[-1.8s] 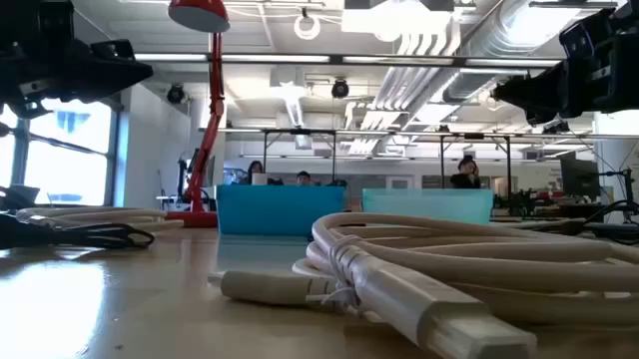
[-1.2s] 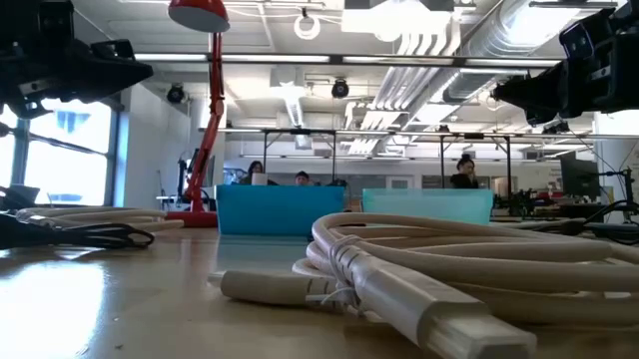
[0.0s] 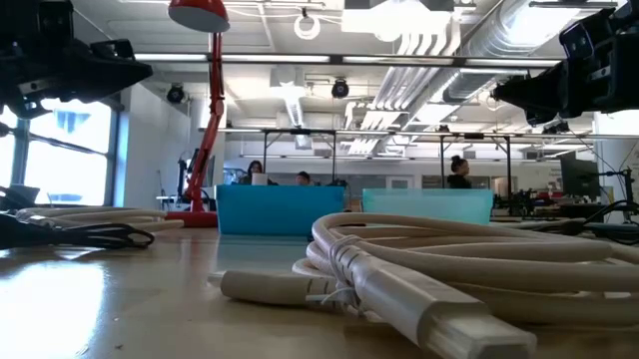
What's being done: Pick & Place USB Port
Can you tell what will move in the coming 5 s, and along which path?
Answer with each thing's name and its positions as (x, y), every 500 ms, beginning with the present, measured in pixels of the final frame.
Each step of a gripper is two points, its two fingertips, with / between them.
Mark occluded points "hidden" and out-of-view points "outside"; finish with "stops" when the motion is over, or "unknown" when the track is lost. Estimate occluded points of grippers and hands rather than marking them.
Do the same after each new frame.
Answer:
thin black cable: (605, 221) (605, 221) (605, 221) (605, 221) (605, 221) (605, 221) (605, 221) (605, 221) (605, 221) (605, 221) (535, 152)
robot's left gripper: (146, 77)/(146, 77) (146, 78)/(146, 78) (153, 81)/(153, 81) (153, 79)/(153, 79) (154, 79)/(154, 79) (159, 86)/(159, 86) (162, 98)/(162, 98) (168, 95)/(159, 101) (168, 95)/(159, 101) (168, 94)/(159, 100) (162, 40)/(153, 41)
robot's right gripper: (494, 93)/(494, 93) (494, 93)/(494, 93) (494, 93)/(494, 93) (499, 87)/(499, 87) (491, 86)/(491, 86) (489, 75)/(489, 78) (531, 133)/(532, 137) (583, 190)/(580, 189) (604, 235)/(599, 230) (598, 246)/(598, 246) (551, 185)/(551, 185)

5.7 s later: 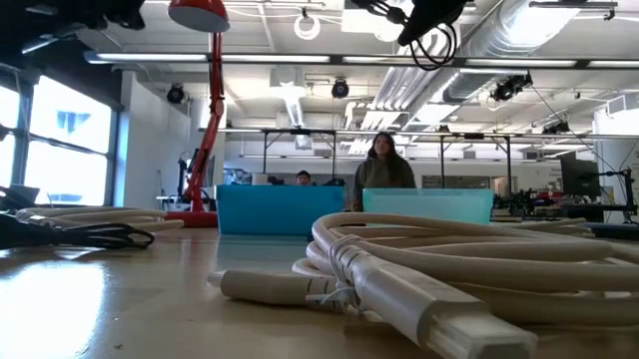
thin black cable: (411, 30) (383, 17) (354, 4) (349, 4) (346, 3) (343, 4) (342, 5) (344, 7) (330, 15) (309, 45) (295, 103)
robot's left gripper: outside outside outside outside outside outside outside outside outside (301, 27)/(300, 27) (286, 92)/(285, 92)
robot's right gripper: (401, 41)/(401, 41) outside outside outside outside outside outside outside (334, 4)/(333, 7) (382, 4)/(383, 6) (408, 19)/(410, 22)

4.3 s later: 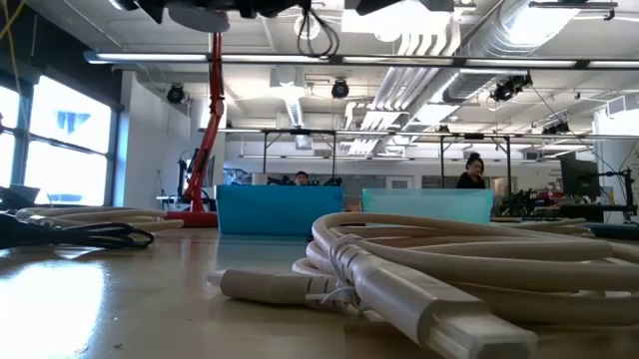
thin black cable: (315, 22) (301, 80) (287, 137) (276, 183) hidden hidden hidden hidden hidden hidden hidden
coiled white cable: (98, 219) (98, 219) (98, 219) (98, 219) (98, 219) (98, 219) (98, 219) (98, 219) (87, 219) (103, 177) (142, 107)
robot's left gripper: outside (287, 71)/(286, 71) (293, 139)/(292, 139) (290, 174)/(287, 176) (269, 159)/(261, 159) (197, 137)/(175, 128) (143, 154)/(100, 147) (125, 207)/(90, 206) (125, 229)/(97, 234) (121, 226)/(120, 226) (153, 152)/(152, 152)
robot's right gripper: (361, 9)/(362, 9) (404, 15)/(406, 18) (409, 20)/(411, 23) (416, 26)/(417, 30) (417, 27)/(418, 31) (421, 29)/(421, 34) (429, 31)/(427, 39) stops

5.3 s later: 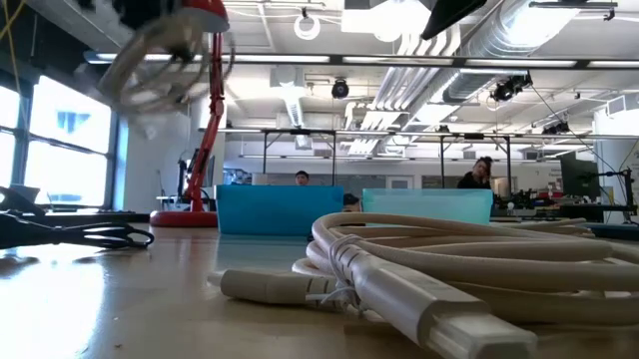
coiled white cable: (166, 66) (224, 5) (281, 2) (310, 4) (342, 3) (337, 5) (334, 8) (340, 9) (361, 8) (411, 3) (424, 21)
robot's left gripper: (194, 53)/(194, 53) outside outside outside outside outside outside outside outside (308, 16)/(308, 19) (258, 83)/(253, 85)
robot's right gripper: (428, 27)/(424, 36) outside outside outside outside outside outside outside outside outside (405, 11)/(405, 11)

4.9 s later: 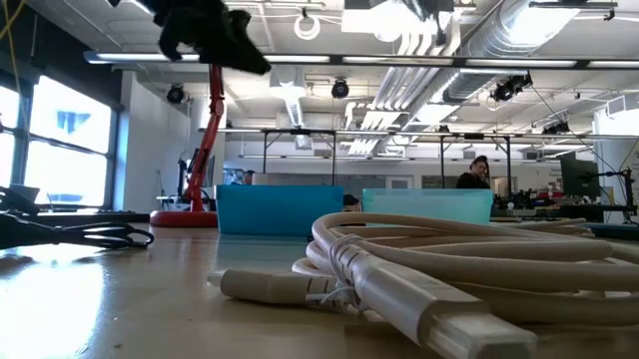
coiled white cable: (427, 5) (409, 85) (412, 157) (414, 179) (414, 193) (414, 201) stops
robot's left gripper: (268, 70)/(263, 73) (243, 99)/(236, 101) (224, 115)/(216, 116) (219, 125)/(211, 127) (220, 125)/(213, 127) (219, 126)/(211, 127) (139, 129)/(122, 122) (105, 143)/(90, 134) (82, 173)/(68, 165) (58, 228)/(43, 225) (63, 253)/(48, 252)
robot's right gripper: outside (394, 83)/(395, 83) (395, 155)/(395, 155) (400, 178)/(400, 178) (401, 179)/(402, 180) (399, 172)/(405, 174) (401, 121)/(404, 133) (401, 115)/(400, 127) (408, 105)/(401, 118) (422, 96)/(409, 109) (425, 93)/(411, 106)

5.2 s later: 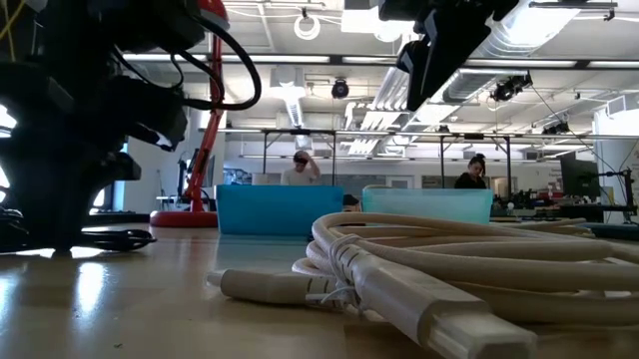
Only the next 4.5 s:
bundled black cable: (68, 236) (153, 152) (260, 45) (277, 22) (283, 22) (304, 39) (324, 57) (396, 30) (410, 16) (358, 11)
robot's left gripper: (65, 253)/(51, 252) (180, 215)/(176, 216) (275, 27)/(271, 27) outside outside (308, 33)/(305, 34) (323, 59)/(319, 62) (320, 84)/(319, 89) outside/(306, 0) outside
robot's right gripper: (425, 93)/(411, 106) (466, 101)/(450, 115) (493, 75)/(474, 94) (353, 16)/(349, 28) outside outside (299, 9)/(299, 10) outside outside outside

